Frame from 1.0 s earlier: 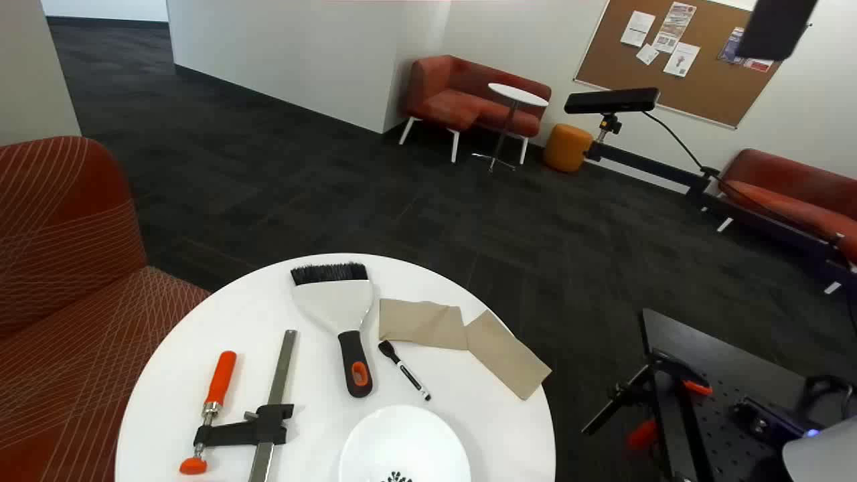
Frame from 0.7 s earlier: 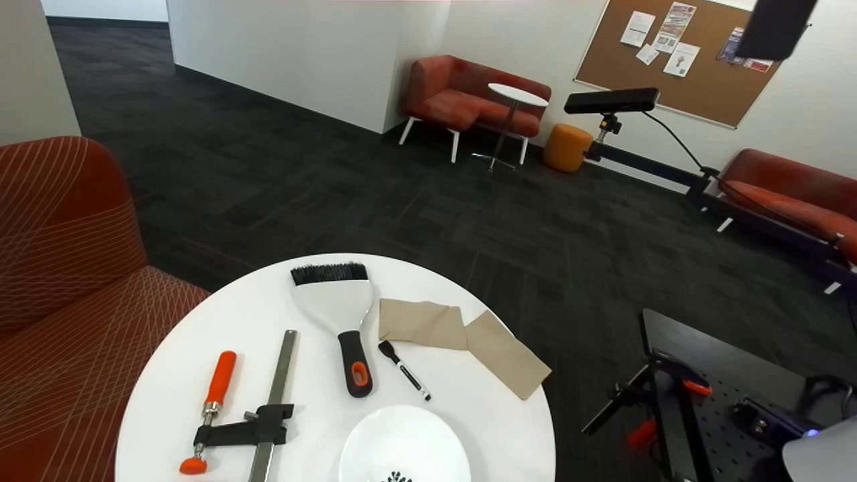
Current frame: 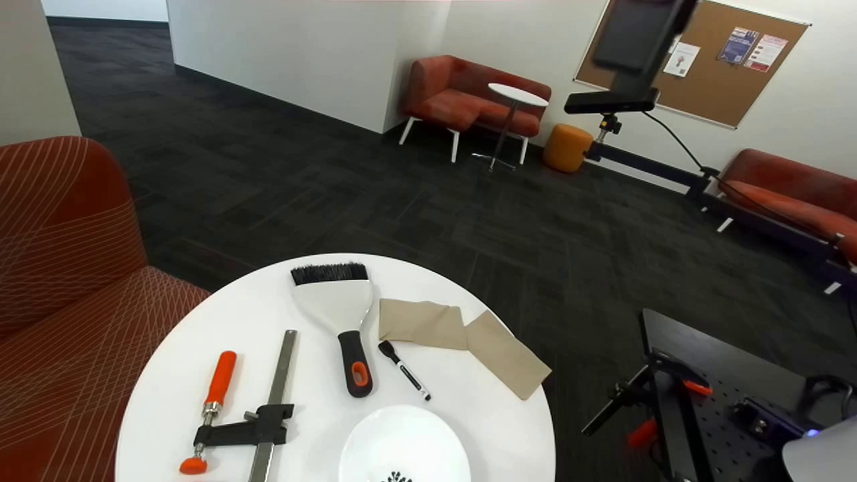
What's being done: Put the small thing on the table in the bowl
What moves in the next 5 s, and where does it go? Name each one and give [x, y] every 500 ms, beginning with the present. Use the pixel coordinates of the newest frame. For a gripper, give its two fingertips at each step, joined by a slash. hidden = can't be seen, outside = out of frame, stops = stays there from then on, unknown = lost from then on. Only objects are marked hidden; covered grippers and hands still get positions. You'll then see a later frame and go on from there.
gripper: [618, 93]/[608, 66] [512, 175]/[464, 186] [495, 239]/[449, 257] [496, 249]/[450, 269] [485, 270]/[439, 292] [461, 302]/[419, 323] [448, 320]/[407, 341] [439, 337]/[399, 361] [433, 344]/[394, 369] [425, 349]/[390, 372] [411, 360]/[398, 368]

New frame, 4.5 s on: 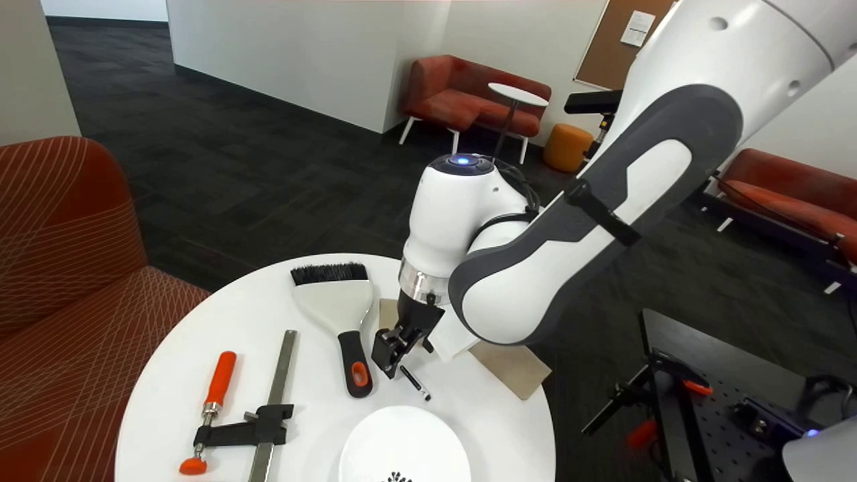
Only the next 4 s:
small black and white marker: [403, 371] [403, 367] [403, 363] [410, 348] [412, 346] [398, 375] [395, 417] [394, 424] [381, 431]
gripper: [426, 348]/[390, 372] [412, 359]/[397, 369] [406, 363]/[401, 366] [407, 337]/[401, 340] [414, 331]/[409, 335] [392, 367]/[389, 374] [392, 411]/[390, 421] [389, 417]/[389, 426] [376, 424]/[375, 433]

